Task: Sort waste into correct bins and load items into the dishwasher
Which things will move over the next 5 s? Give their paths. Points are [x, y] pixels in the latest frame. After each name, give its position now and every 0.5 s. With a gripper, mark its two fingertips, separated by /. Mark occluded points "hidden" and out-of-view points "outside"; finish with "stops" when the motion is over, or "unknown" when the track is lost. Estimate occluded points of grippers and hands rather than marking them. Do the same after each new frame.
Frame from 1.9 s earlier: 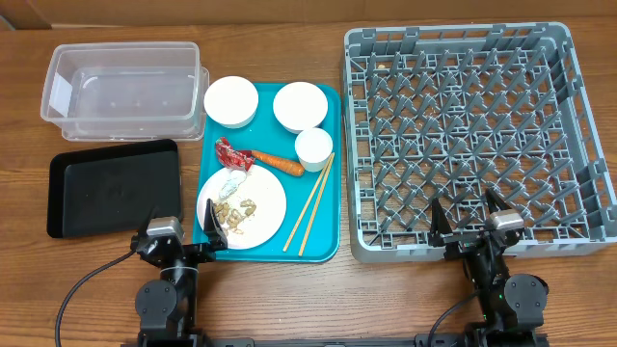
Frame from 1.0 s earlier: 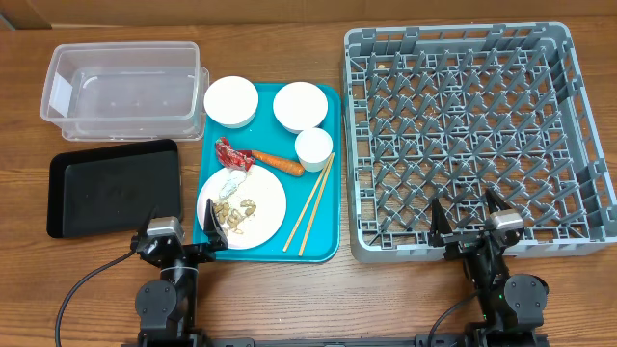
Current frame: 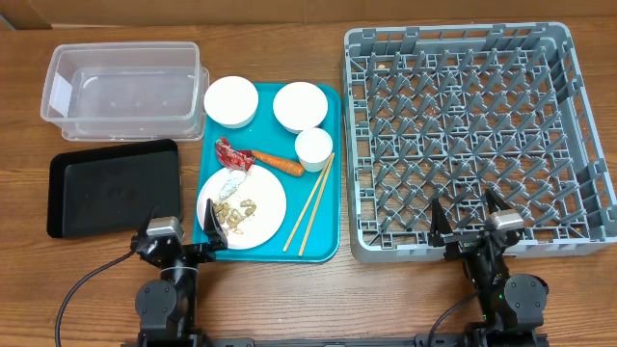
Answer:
red wrapper: [233, 155] [233, 155] [233, 155] [233, 155] [233, 155] [234, 154] [226, 97] [162, 60] hidden [157, 98] [157, 98]
robot's left gripper: [158, 208]/[209, 201] [166, 216]/[215, 209] [159, 207]/[213, 200] [178, 173]/[227, 165] [218, 171]/[248, 153] [237, 158]/[237, 158] [223, 115]/[223, 115] [147, 82]/[173, 69] [194, 152]/[227, 137] [206, 194]/[238, 187] [211, 189]/[236, 185]
robot's right gripper: [436, 199]/[486, 191] [439, 204]/[486, 201] [448, 194]/[498, 197] [440, 173]/[491, 182] [440, 174]/[491, 183] [440, 175]/[491, 184] [440, 176]/[491, 185] [440, 179]/[491, 188] [440, 182]/[491, 191] stops

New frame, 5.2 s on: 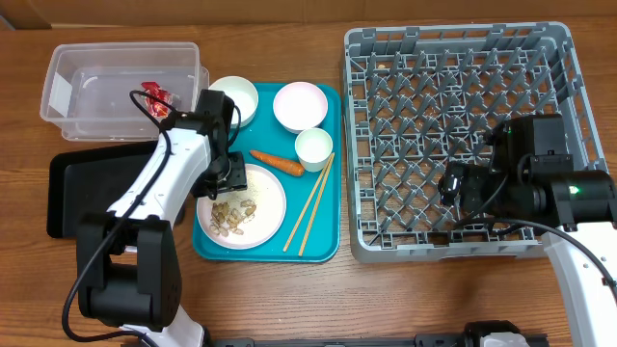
white cup: [313, 149] [313, 149] [313, 149] [313, 149] [313, 149] [313, 149] [313, 149] [313, 149] [313, 149] [313, 149] [312, 136]
robot's left gripper: [213, 192]/[238, 187] [216, 194]/[239, 190] [220, 192]/[237, 189] [222, 195]/[235, 193] [224, 183]/[226, 183] [185, 101]/[186, 100] [154, 105]/[178, 94] [198, 172]/[228, 161] [245, 141]/[272, 134] [281, 143]/[304, 141] [294, 136]/[294, 136]
robot's right gripper: [441, 186]/[492, 196] [441, 187]/[492, 196] [441, 187]/[492, 197] [441, 187]/[492, 197] [441, 188]/[492, 197] [441, 187]/[492, 196] [441, 185]/[492, 194] [431, 171]/[480, 179] [427, 173]/[474, 181] [427, 174]/[474, 182] [435, 176]/[484, 186]

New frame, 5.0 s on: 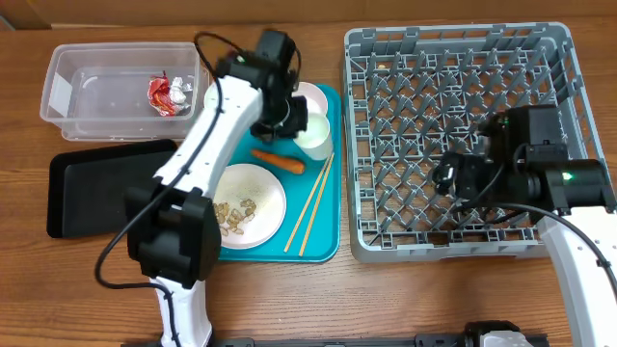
white cup: [312, 136] [383, 99] [408, 104] [443, 103] [501, 101] [584, 157] [572, 184] [572, 190] stops
robot's left gripper: [294, 136]/[294, 136] [386, 97]/[386, 97] [392, 99]/[392, 99] [391, 99]/[393, 98] [267, 125]/[274, 123] [228, 119]/[236, 117] [227, 120]/[235, 118] [227, 122]/[235, 120] [224, 125]/[235, 122] [195, 138]/[208, 135] [164, 136]/[178, 130]
robot's right gripper: [435, 176]/[484, 186] [402, 136]/[423, 119] [403, 133]/[415, 112] [404, 128]/[414, 110] [505, 118]/[534, 127] [565, 168]/[588, 192] [569, 181]/[596, 208] [550, 157]/[582, 197] [448, 133]/[485, 149] [338, 137]/[377, 131] [296, 129]/[330, 124]

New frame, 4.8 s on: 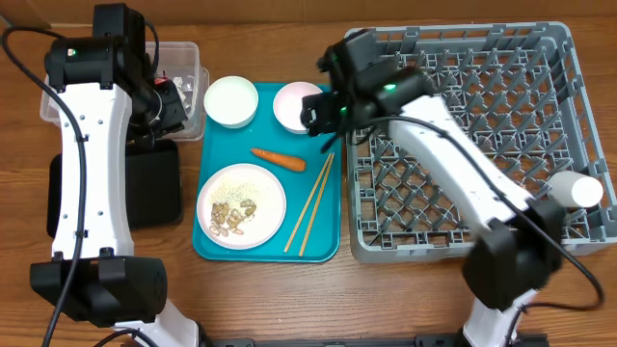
pink bowl: [300, 107] [300, 107] [293, 123] [339, 64] hidden [582, 84] [516, 89] hidden [496, 101] [496, 101] hidden
robot's left gripper: [163, 135]/[178, 130] [171, 136]/[186, 131] [173, 136]/[188, 131] [175, 136]/[189, 131] [175, 134]/[190, 128] [176, 133]/[190, 128] [176, 133]/[190, 127] [176, 132]/[191, 127] [173, 136]/[192, 129] [206, 109]/[231, 105] [242, 119]/[261, 117]
robot's right gripper: [303, 121]/[339, 114] [298, 119]/[331, 117] [314, 126]/[320, 126] [363, 72]/[363, 72] [601, 44]/[602, 44] [594, 102]/[594, 102] [518, 101]/[524, 102] [488, 102]/[524, 113] [319, 92]/[354, 88] [320, 117]/[357, 118] [445, 105]/[488, 121]

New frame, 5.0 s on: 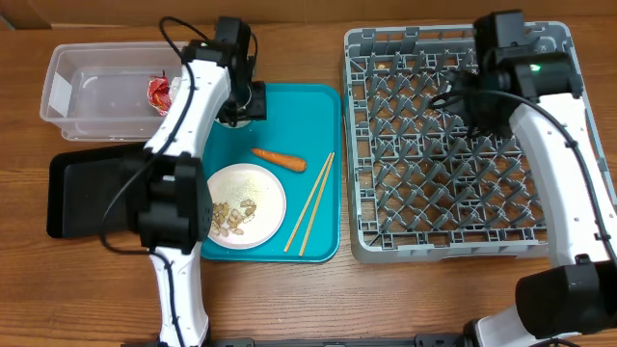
white bowl: [231, 102] [248, 117] [250, 112] [251, 111] [272, 107] [411, 34] [457, 57] [426, 88] [415, 92] stops
robot's left gripper: [242, 119]/[261, 117] [243, 126]/[259, 125] [251, 116]/[269, 114] [265, 118]/[285, 119] [274, 118]/[274, 118] [408, 27]/[408, 27] [477, 59]/[477, 59] [412, 79]/[422, 72] [363, 73]/[381, 52] [241, 120]/[290, 114] [217, 157]/[269, 152]
robot's right gripper: [445, 105]/[488, 121] [449, 109]/[492, 126] [449, 109]/[492, 127] [449, 111]/[493, 129] [450, 112]/[495, 130] [555, 128]/[597, 161] [550, 128]/[592, 161] stops

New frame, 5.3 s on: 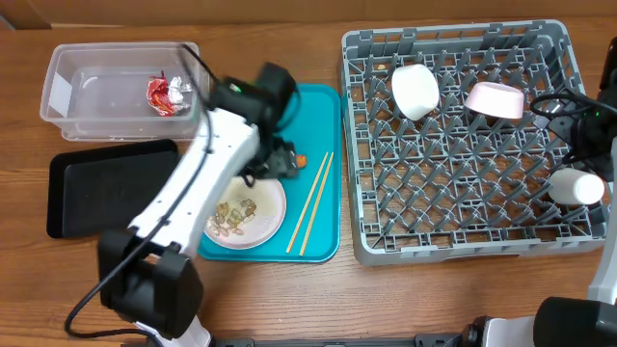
pale pink plate: [241, 206] [241, 206] [241, 206] [241, 206] [237, 205] [233, 203] [222, 184] [186, 180] [157, 173] [138, 158] [138, 130]
peanut shells and rice: [234, 212] [234, 212] [234, 212] [234, 212] hidden hidden [208, 188] hidden hidden [132, 185] [136, 183]
robot's left gripper: [231, 181]/[281, 177] [251, 223]/[284, 221] [272, 210]/[295, 211] [281, 213]/[300, 214] [284, 214]/[285, 214] [273, 210]/[273, 210] [266, 188]/[266, 188] [226, 172]/[226, 172] [184, 160]/[184, 160] [150, 138]/[150, 138] [134, 114]/[134, 114]

